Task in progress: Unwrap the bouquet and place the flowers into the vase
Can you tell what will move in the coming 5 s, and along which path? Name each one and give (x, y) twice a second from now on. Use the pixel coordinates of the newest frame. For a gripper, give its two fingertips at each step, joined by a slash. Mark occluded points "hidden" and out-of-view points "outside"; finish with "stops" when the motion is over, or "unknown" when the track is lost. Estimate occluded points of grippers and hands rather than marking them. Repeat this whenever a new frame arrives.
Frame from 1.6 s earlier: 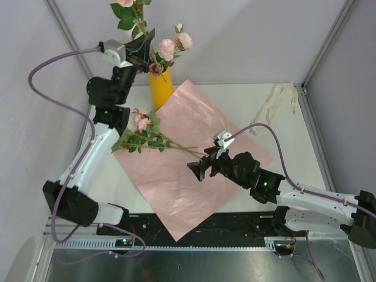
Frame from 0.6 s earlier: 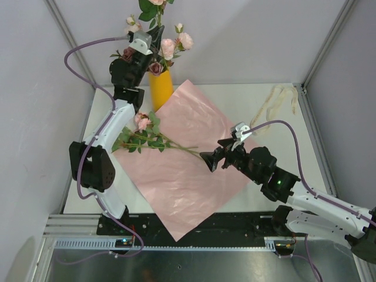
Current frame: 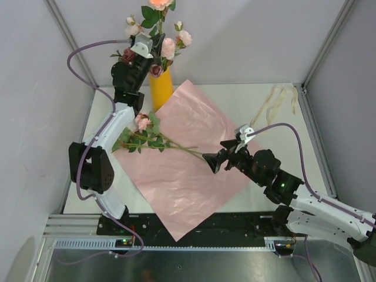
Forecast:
peach rose stem: (159, 30) (164, 45) (167, 53) stops
pink rose stem: (161, 132) (161, 132) (161, 132) (161, 132) (161, 132) (161, 132) (163, 131) (163, 132) (158, 134) (153, 134) (141, 111)
robot's left gripper: (163, 33)/(163, 33) (156, 51)/(171, 57) (140, 80)/(159, 82) (128, 124)/(147, 122) (131, 145)/(149, 142) (130, 146)/(149, 143) (133, 152)/(150, 146) (144, 151)/(157, 142) (153, 142)/(163, 132) (152, 146)/(161, 135) (151, 137)/(151, 137)
robot's right gripper: (204, 154)/(220, 142) (207, 154)/(224, 142) (205, 154)/(223, 144) (202, 155)/(217, 150) (194, 153)/(201, 150) (189, 153)/(193, 151) (188, 154)/(188, 154) (181, 147)/(181, 147) (178, 154)/(178, 154) (173, 153)/(173, 153) (168, 159)/(168, 159)

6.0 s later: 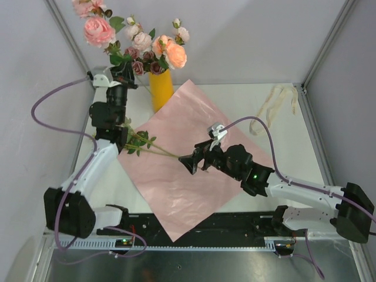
pink rose stem: (113, 45) (124, 33) (133, 36) (139, 44) (138, 49) (137, 54) (135, 57) stops
robot's left gripper: (128, 56)/(128, 56) (137, 32)/(137, 32) (145, 39)/(145, 39) (140, 59)/(156, 61) (130, 80)/(148, 82) (124, 60)/(141, 61) (138, 67)/(151, 68) (131, 98)/(147, 97) (120, 143)/(138, 138) (120, 150)/(138, 145) (119, 154)/(136, 146)
robot's right gripper: (180, 157)/(195, 145) (188, 149)/(204, 138) (191, 147)/(207, 137) (196, 145)/(211, 136) (203, 148)/(219, 139) (204, 153)/(220, 144) (197, 156)/(214, 147) (192, 158)/(207, 152) (180, 159)/(187, 156) (178, 158)/(184, 155) (173, 157)/(177, 153)

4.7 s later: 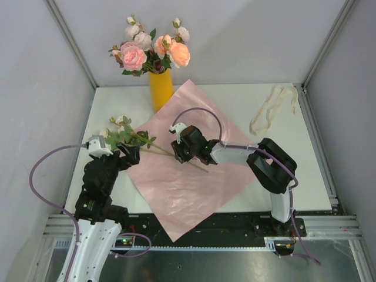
cream white rose stem: (136, 145) (136, 145) (136, 145) (136, 144) (136, 143) (136, 143) (136, 143) (136, 143) (136, 139) (122, 130) (117, 120)
cream white rose stem: (152, 142) (152, 142) (152, 142) (152, 142) (152, 142) (152, 142) (152, 142) (153, 141) (164, 135) stops
robot's left gripper: (120, 150)/(137, 145) (120, 159)/(136, 148) (124, 169)/(137, 153) (125, 169)/(135, 153) (130, 165)/(137, 148) (133, 162)/(139, 146) (133, 168)/(137, 152) (132, 169)/(136, 153) (130, 167)/(135, 151) (126, 155)/(131, 142) (125, 146)/(130, 135)
robot's right gripper: (176, 157)/(181, 154) (172, 156)/(175, 153) (174, 155)/(175, 154) (175, 155)/(175, 154) (167, 153)/(167, 153) (166, 153)/(167, 151) (164, 155)/(166, 153) (165, 156)/(167, 153) (163, 157)/(163, 157) (152, 153)/(152, 153) (147, 155)/(147, 155)

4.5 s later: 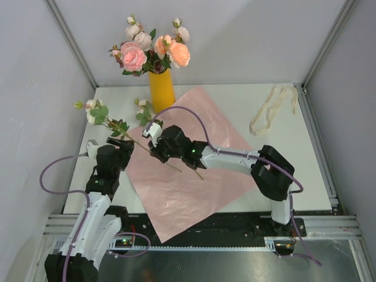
pink rose stem: (135, 58) (135, 58) (135, 58) (135, 58) (135, 58) (135, 58) (135, 58) (135, 58) (135, 56) (130, 53) (127, 54)
cream white rose stem: (121, 130) (117, 119) (119, 116) (118, 116) (118, 118) (117, 119) (113, 116) (106, 92) (104, 45) (126, 31) (140, 35)
robot's left gripper: (126, 155)/(131, 141) (125, 146)/(130, 135) (124, 147)/(130, 135) (124, 147)/(131, 135) (122, 150)/(129, 136) (120, 147)/(129, 134) (133, 134)/(133, 134) (117, 102)/(117, 102) (121, 44)/(121, 44) (140, 32)/(140, 32) (154, 43)/(156, 43)
robot's right gripper: (151, 154)/(151, 154) (147, 154)/(147, 154) (147, 154)/(147, 154) (147, 154)/(147, 154) (148, 153)/(148, 153) (148, 152)/(148, 152) (145, 158)/(145, 158) (154, 167)/(167, 153) (180, 162)/(195, 148) (188, 153)/(205, 140) (192, 151)/(208, 139)

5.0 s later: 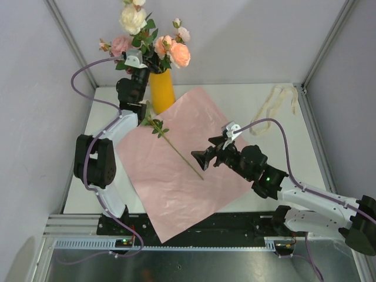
peach rose stem: (172, 53) (176, 51) (177, 48) (177, 48) (177, 48) (178, 49) stops
cream white rose stem: (141, 35) (145, 65) (148, 77) (151, 64) (150, 49) (156, 50) (162, 52) stops
robot's left gripper: (153, 43)/(157, 44) (148, 59)/(161, 61) (143, 65)/(161, 71) (148, 60)/(156, 63) (156, 57)/(156, 57) (162, 64)/(162, 64) (158, 68)/(170, 72) (147, 88)/(165, 92) (134, 125)/(147, 116) (144, 138)/(154, 124) (158, 140)/(164, 133)
robot's right gripper: (192, 151)/(208, 139) (197, 153)/(213, 140) (198, 157)/(214, 144) (199, 157)/(215, 144) (199, 156)/(216, 144) (201, 155)/(218, 144) (203, 154)/(219, 143) (204, 153)/(220, 144) (195, 161)/(209, 155) (198, 165)/(213, 158) (212, 165)/(228, 158)

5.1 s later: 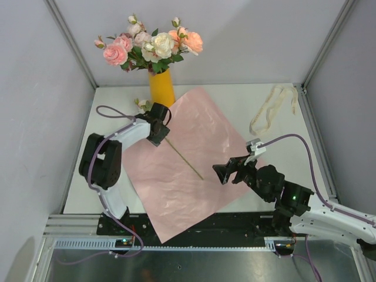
cream white rose stem: (164, 135) (164, 135) (162, 135) (144, 126) (115, 110) (107, 86) (102, 62) (97, 38) (102, 31) (114, 34) (126, 39)
robot's left gripper: (160, 142)/(165, 135) (163, 143)/(168, 137) (166, 141)/(167, 140) (159, 137)/(159, 137) (132, 121)/(132, 121) (129, 107)/(129, 107) (131, 83)/(131, 83) (127, 50)/(127, 50) (129, 44)/(129, 44) (129, 43)/(129, 43) (140, 52)/(140, 52)
robot's right gripper: (214, 165)/(230, 158) (216, 166)/(232, 160) (216, 166)/(232, 159) (216, 165)/(233, 159) (217, 165)/(234, 158) (216, 164)/(234, 158) (219, 161)/(238, 156) (223, 158)/(242, 153) (225, 156)/(244, 152) stops

